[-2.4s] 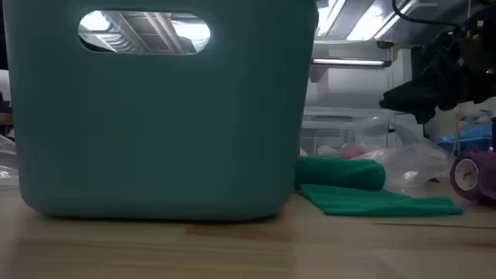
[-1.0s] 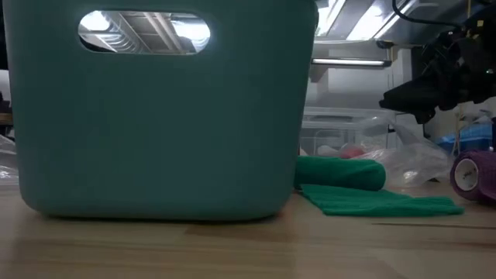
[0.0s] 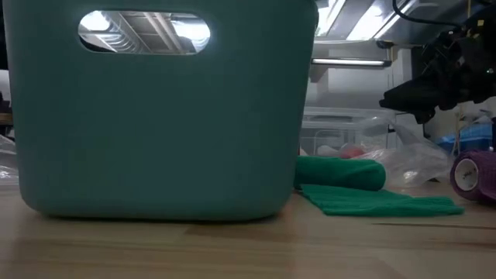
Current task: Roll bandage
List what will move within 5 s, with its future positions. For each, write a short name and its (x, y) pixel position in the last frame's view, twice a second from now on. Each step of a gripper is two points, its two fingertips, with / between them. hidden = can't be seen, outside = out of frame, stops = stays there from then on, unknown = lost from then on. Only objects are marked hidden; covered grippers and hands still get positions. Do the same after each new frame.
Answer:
robot's left gripper: (136, 63)/(131, 58) (136, 63)/(131, 58) (137, 40)/(133, 31) (148, 41)/(149, 33) (178, 77)/(183, 75) (173, 128)/(179, 130) (173, 148)/(178, 149) (184, 158)/(189, 160) (193, 160)/(197, 163) (194, 158)/(195, 159) (200, 144)/(200, 145)
robot's right gripper: (381, 100)/(378, 107) (381, 100)/(378, 107) (381, 99)/(378, 107) (380, 98)/(377, 106) (377, 76)/(374, 85) (373, 78)/(372, 86) stops

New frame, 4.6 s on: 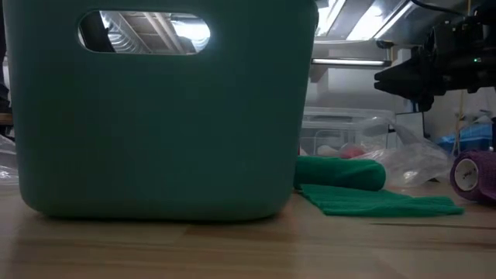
robot's left gripper: (197, 156)/(197, 156) (199, 137)/(199, 137) (188, 78)/(188, 78) (207, 2)/(207, 2) outside outside outside outside stops
robot's right gripper: (372, 81)/(373, 88) (372, 79)/(372, 87) (372, 72)/(373, 80) (380, 15)/(376, 26) outside (326, 17)/(322, 25) (316, 20)/(311, 30) (328, 10)/(318, 24) (321, 17)/(313, 30) (312, 26)/(307, 37) (307, 21)/(306, 21)

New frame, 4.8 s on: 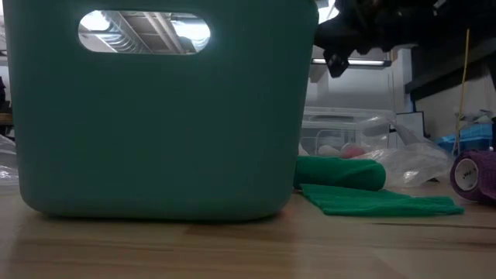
robot's left gripper: outside outside (260, 16)/(260, 16) outside outside outside outside outside outside outside outside
robot's right gripper: (304, 33)/(303, 35) outside outside outside outside outside (320, 6)/(310, 20) outside outside outside outside

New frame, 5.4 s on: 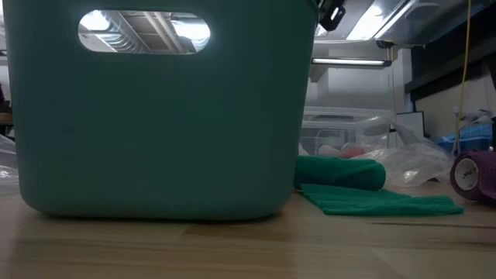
robot's left gripper: outside outside outside outside outside outside outside outside (145, 30)/(145, 30) (100, 82)/(100, 82) (111, 127)/(111, 127)
robot's right gripper: outside outside outside outside outside outside outside (355, 8)/(334, 24) (356, 9)/(335, 26) (354, 7)/(334, 24) (353, 5)/(334, 25)

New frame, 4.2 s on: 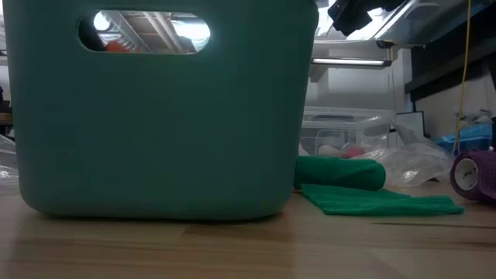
robot's left gripper: (114, 54)/(114, 54) (100, 107)/(100, 107) (105, 133)/(105, 133) (99, 138)/(101, 137) (88, 142)/(99, 136) (71, 143)/(82, 136) (107, 114)/(115, 103) (154, 65)/(157, 51) stops
robot's right gripper: (356, 9)/(336, 26) (353, 6)/(335, 25) (352, 5)/(335, 25) (352, 5)/(335, 25) (352, 5)/(335, 25) (347, 14)/(331, 31) (362, 41)/(353, 49) (372, 63)/(371, 59) (379, 73)/(389, 71) (382, 102)/(397, 100) (376, 113)/(393, 112)

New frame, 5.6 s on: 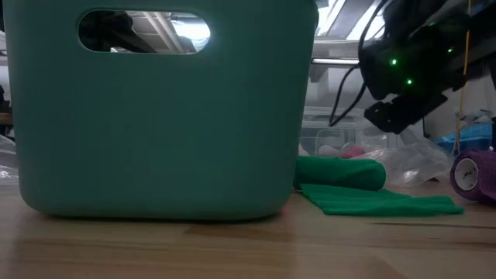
clear plastic bag: (415, 148) (417, 150) (423, 140) (414, 99) (381, 36) (329, 4) (304, 3) hidden hidden (221, 34) (219, 33)
robot's left gripper: (157, 66)/(159, 54) (157, 67)/(159, 54) (157, 68)/(159, 55) (157, 68)/(159, 55) (167, 75)/(170, 63) outside outside outside outside outside outside
robot's right gripper: (394, 130)/(409, 121) (406, 130)/(407, 129) (413, 116)/(413, 116) (402, 70)/(402, 70) outside outside outside outside outside outside outside

